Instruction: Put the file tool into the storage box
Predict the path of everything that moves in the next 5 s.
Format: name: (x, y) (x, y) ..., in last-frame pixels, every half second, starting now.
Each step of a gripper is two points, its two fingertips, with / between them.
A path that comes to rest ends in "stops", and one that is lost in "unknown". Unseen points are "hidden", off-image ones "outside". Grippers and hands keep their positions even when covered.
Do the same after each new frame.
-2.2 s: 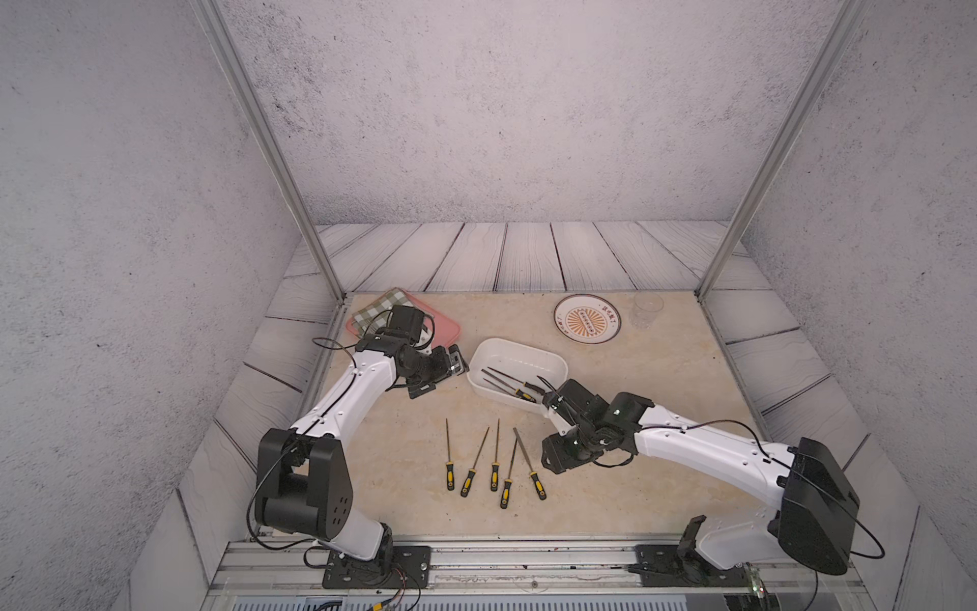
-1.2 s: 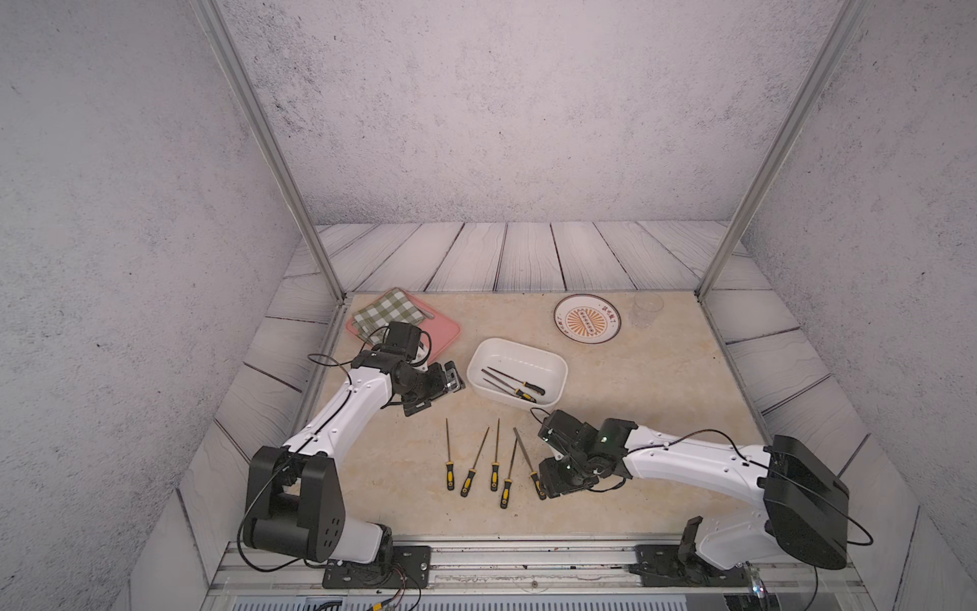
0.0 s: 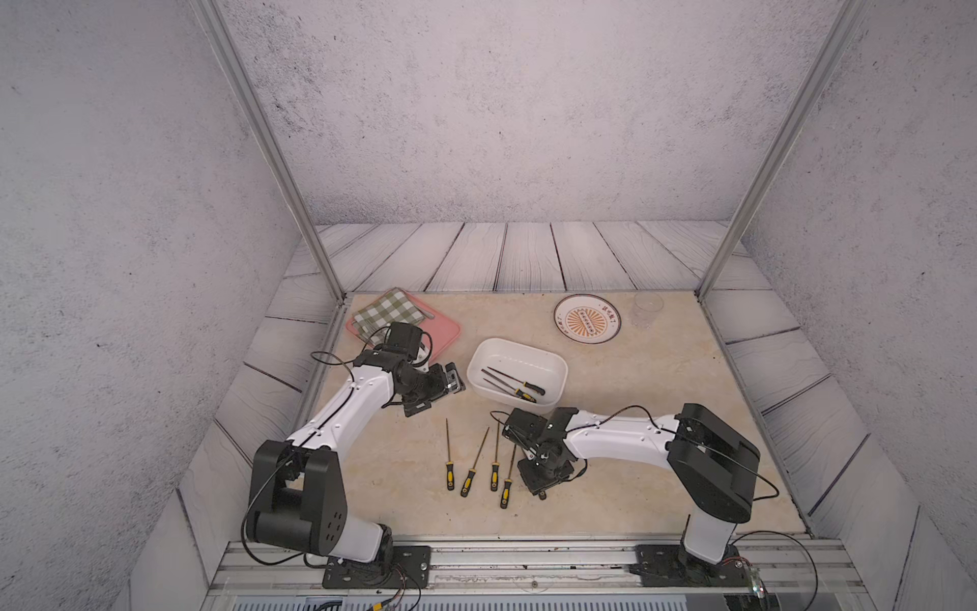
yellow-black handled file: (531, 467) (535, 464) (526, 406) (518, 361) (516, 368) (516, 376) (516, 385) stops
robot's left gripper: (430, 405)/(464, 387) (431, 399)/(464, 382) (434, 384)/(466, 366) (435, 381)/(467, 362) (433, 390)/(466, 372) (434, 387)/(466, 369) (433, 385)/(466, 367) (424, 399)/(456, 380) (434, 395)/(464, 374) (433, 407)/(463, 386) (431, 404)/(462, 384)
robot's right gripper: (531, 490)/(545, 483) (544, 485)/(549, 482) (539, 429)/(543, 424) (535, 381)/(538, 377) (536, 379)/(538, 374) (530, 387)/(536, 378) (527, 376)/(537, 366) (515, 389)/(529, 382) (530, 439)/(547, 436) (521, 460)/(538, 458) (499, 476)/(517, 471)

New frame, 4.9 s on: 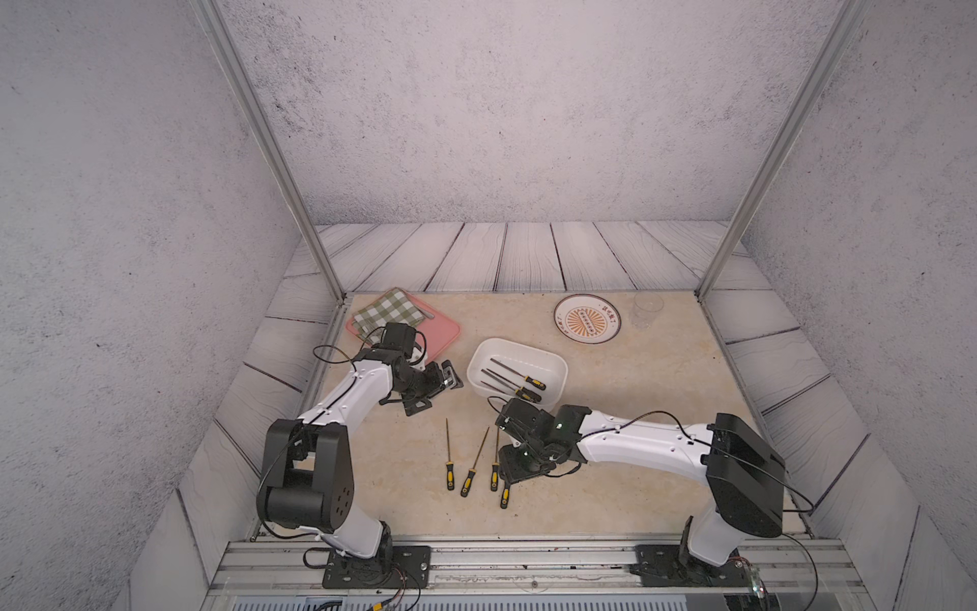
yellow-black handled file: (508, 475) (508, 475) (507, 475) (512, 472) (515, 460) (522, 425) (516, 371) (527, 362) (524, 365) (525, 370) (527, 373)
robot's left gripper: (431, 404)/(462, 384) (430, 411)/(461, 390) (431, 410)/(462, 390) (433, 409)/(464, 390) (434, 398)/(465, 378) (435, 391)/(465, 371) stops
robot's right gripper: (500, 476)/(518, 471) (501, 491)/(521, 486) (501, 496)/(521, 490) (512, 496)/(526, 491) (521, 483)/(527, 480) (538, 442)/(543, 438) (533, 393)/(537, 389) (540, 376)/(543, 372) (538, 376)/(541, 372) (534, 379)/(543, 368) (530, 374)/(545, 366)

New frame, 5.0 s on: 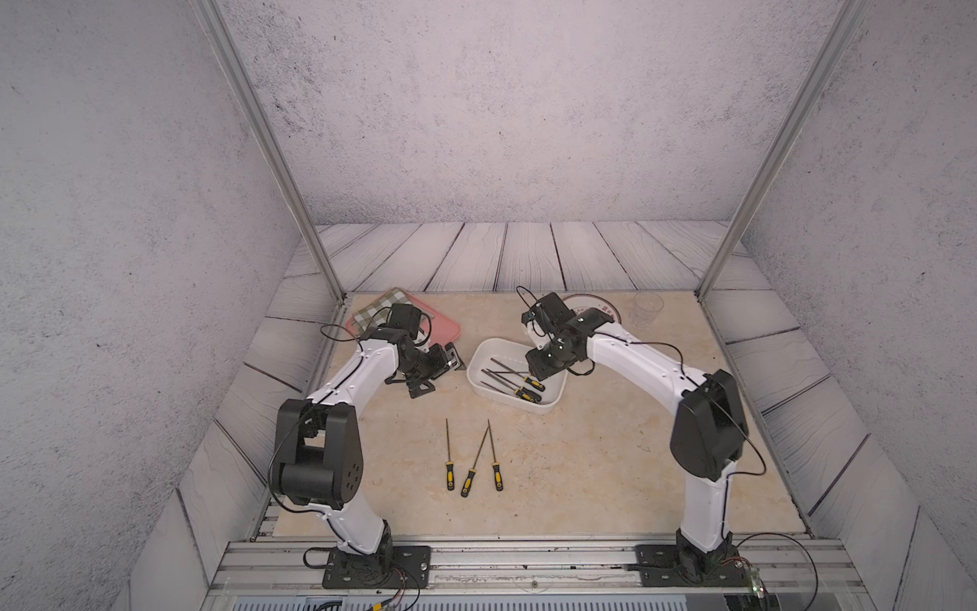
yellow-black handled file: (495, 460) (495, 460) (495, 460) (497, 458) (503, 444) (514, 391) (512, 367) (517, 371) stops
robot's left gripper: (434, 388)/(464, 367) (429, 398)/(459, 377) (425, 407)/(456, 385) (422, 411)/(454, 389) (416, 405)/(450, 385) (421, 401)/(453, 382) (427, 395)/(458, 375) stops
robot's right gripper: (530, 374)/(545, 366) (513, 449)/(532, 442) (496, 479)/(515, 471) (487, 479)/(504, 471) (507, 467)/(512, 463) (528, 398)/(533, 394) (523, 384)/(526, 380) (534, 368)/(537, 363) (538, 370)/(546, 355) (532, 376)/(543, 366) (530, 383)/(540, 375)

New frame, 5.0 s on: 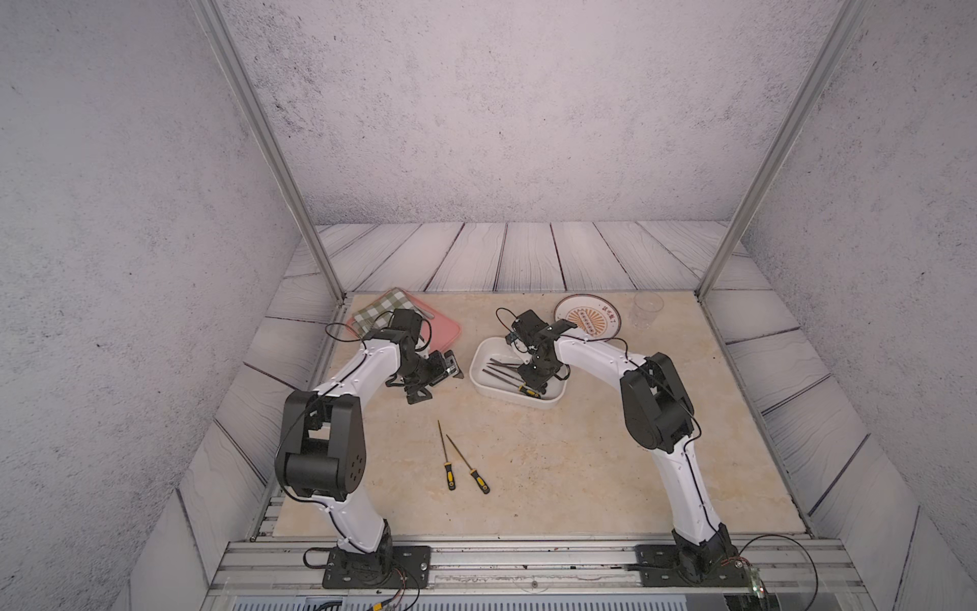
yellow-black handled file: (470, 467) (470, 467) (470, 467) (470, 467) (470, 467) (470, 467) (484, 431) (519, 348) (517, 372) (521, 381) (523, 384)
robot's left gripper: (432, 396)/(463, 376) (434, 396)/(465, 377) (434, 396)/(465, 377) (417, 403)/(448, 382) (403, 416)/(434, 392) (404, 421)/(434, 396) (404, 413)/(434, 389) (407, 399)/(436, 375) (420, 391)/(449, 369) stops
robot's right gripper: (530, 383)/(540, 375) (528, 383)/(533, 378) (529, 390)/(540, 380) (503, 427)/(518, 419) (478, 480)/(494, 471) (471, 484)/(488, 474) (484, 477)/(488, 473) (527, 372)/(531, 368) (526, 391)/(529, 387) (527, 407)/(534, 397) (518, 379)/(530, 371)

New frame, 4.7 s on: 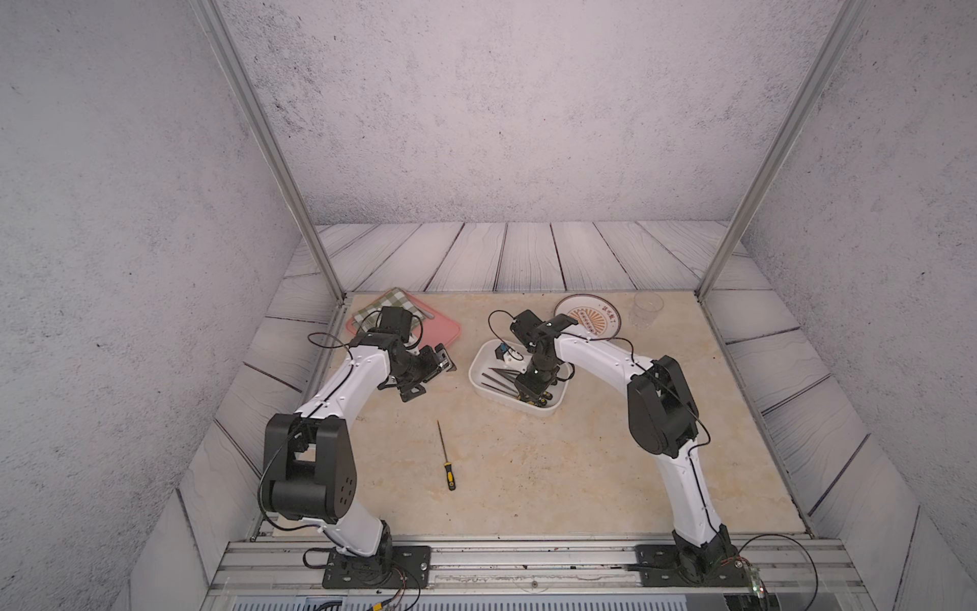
yellow-black handled file: (446, 460) (446, 460) (446, 460) (446, 460) (456, 447) (473, 429) (498, 377) (517, 370) stops
robot's left gripper: (426, 390)/(455, 368) (401, 396)/(432, 374) (377, 405)/(408, 379) (376, 411)/(407, 384) (380, 408)/(410, 381) (379, 392)/(408, 366) (388, 386)/(416, 359) (410, 373)/(438, 349) stops
robot's right gripper: (523, 400)/(532, 390) (510, 389)/(525, 385) (451, 469)/(468, 462) (440, 474)/(457, 466) (443, 477)/(454, 470) (477, 452)/(481, 450) (517, 372)/(520, 369) (532, 380)/(535, 377) (541, 389)/(543, 385) (539, 388)/(540, 385) (534, 395)/(542, 383)

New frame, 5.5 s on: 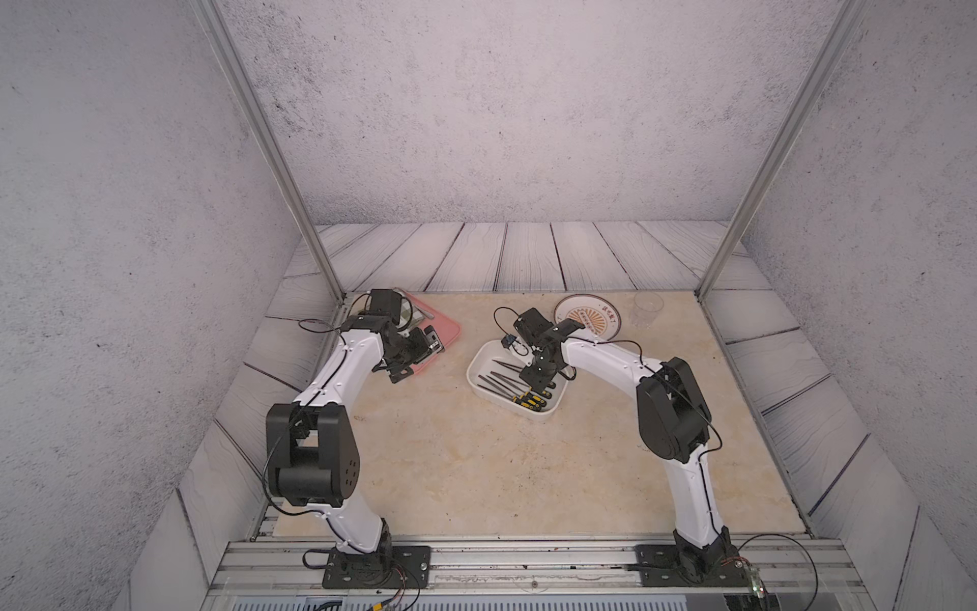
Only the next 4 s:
robot's left gripper: (413, 371)/(444, 350) (413, 366)/(443, 345) (413, 367)/(443, 346) (411, 368)/(442, 348) (374, 360)/(412, 351) (362, 351)/(397, 343) (360, 367)/(395, 360) (369, 380)/(406, 375) (371, 378)/(408, 374)
robot's right gripper: (531, 385)/(543, 369) (524, 371)/(538, 360) (525, 390)/(537, 380) (524, 382)/(539, 371) (560, 333)/(597, 324) (646, 376)/(686, 377) (641, 370)/(680, 373) stops

